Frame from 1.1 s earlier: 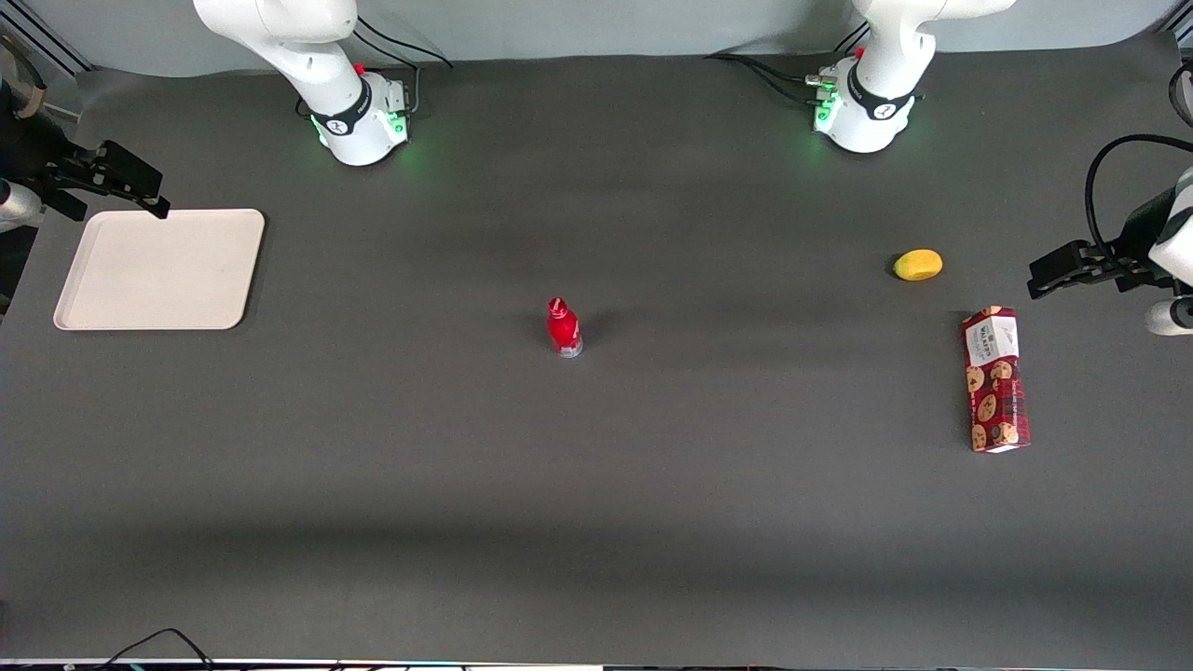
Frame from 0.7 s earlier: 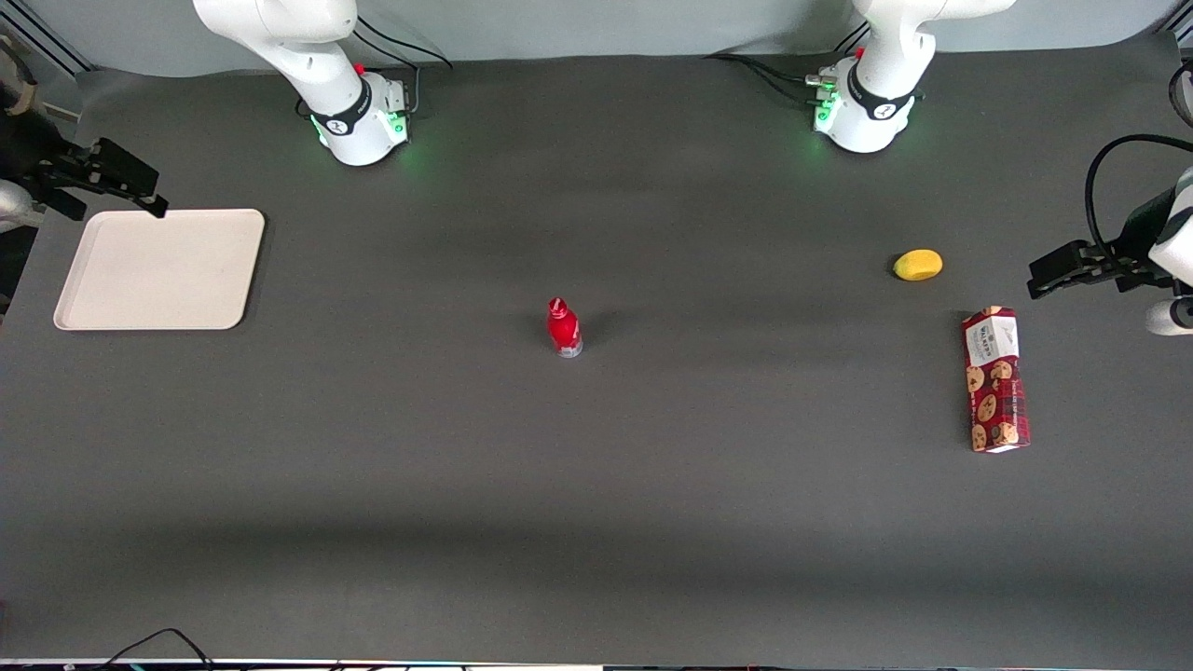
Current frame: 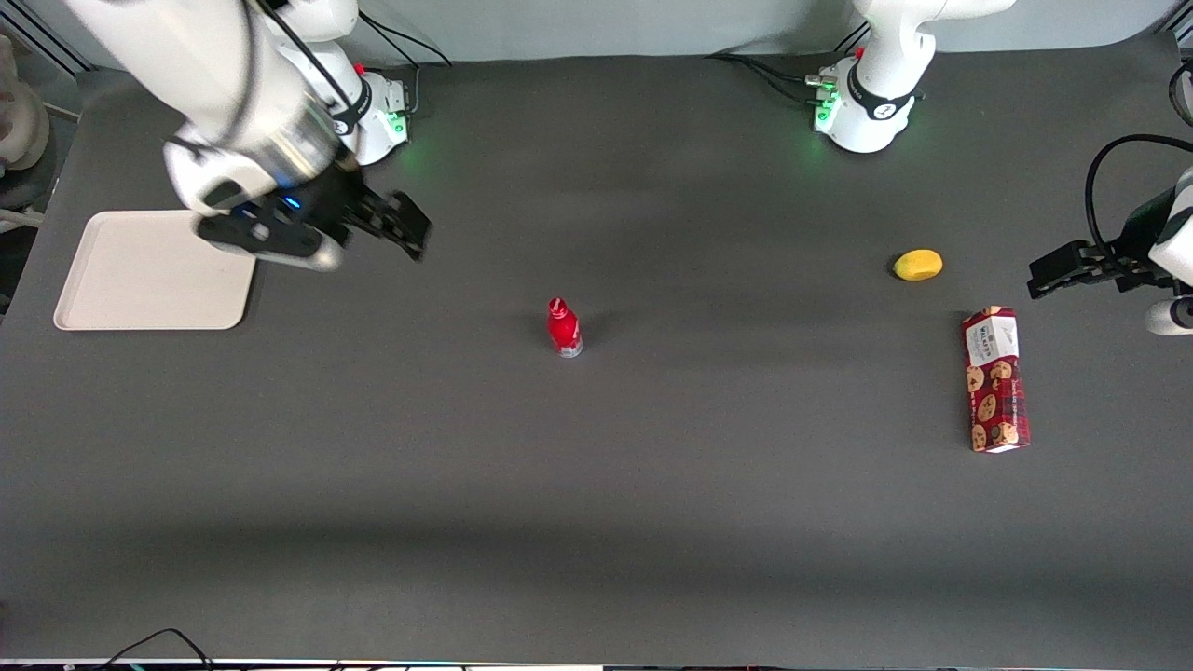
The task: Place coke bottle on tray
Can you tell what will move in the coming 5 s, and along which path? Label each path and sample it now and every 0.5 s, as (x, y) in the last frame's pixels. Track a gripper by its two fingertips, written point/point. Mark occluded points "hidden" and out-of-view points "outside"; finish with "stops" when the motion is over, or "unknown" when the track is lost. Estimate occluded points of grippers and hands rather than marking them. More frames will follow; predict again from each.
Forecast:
red coke bottle: (565, 328) (565, 328) (565, 328) (565, 328) (565, 329) (566, 331) (567, 332) (550, 326) (449, 304) (254, 268) (59, 231)
gripper: (351, 244)/(419, 256) (509, 324)/(560, 351) (551, 306)/(598, 331) (544, 301)/(592, 325) (537, 307)/(585, 333) (536, 300)/(584, 324) (543, 304)/(577, 321) (547, 314)/(564, 322) (447, 234)/(471, 240) (141, 113)/(174, 113) outside

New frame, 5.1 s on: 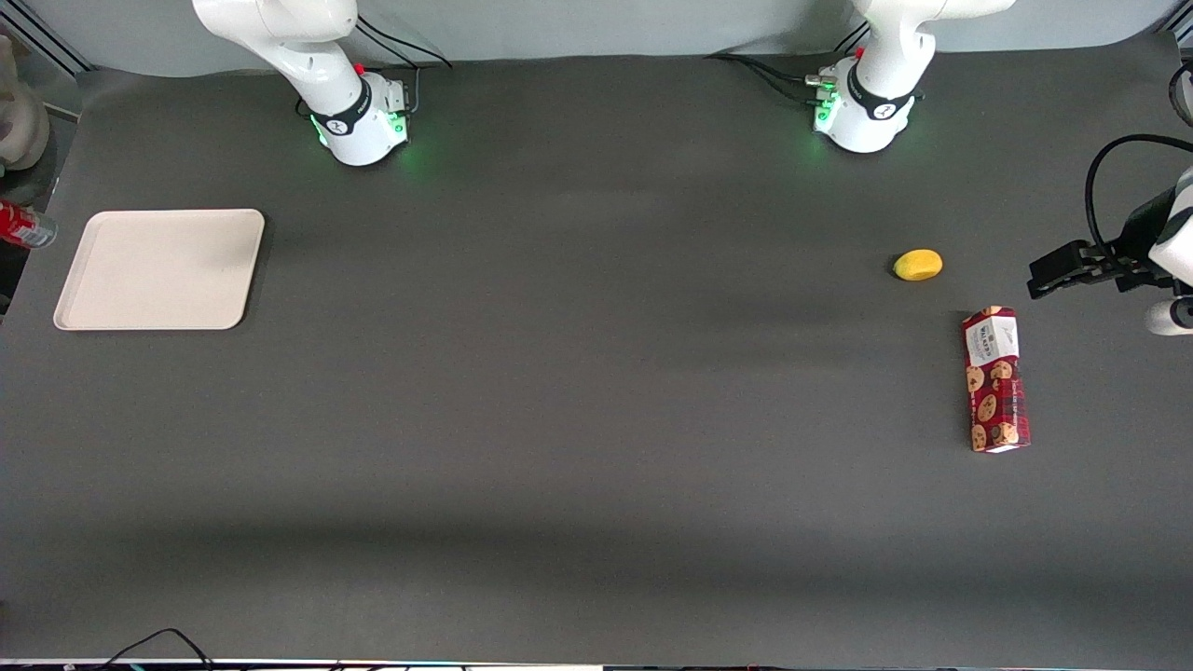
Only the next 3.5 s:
red coke bottle: (11, 222) (47, 256) (69, 258) (80, 269) stops
gripper: outside (1, 243)/(22, 236) (19, 242)/(38, 234) (36, 255)/(54, 247) (22, 260)/(62, 240) outside/(1, 222) outside/(31, 221) (127, 244)/(204, 237)

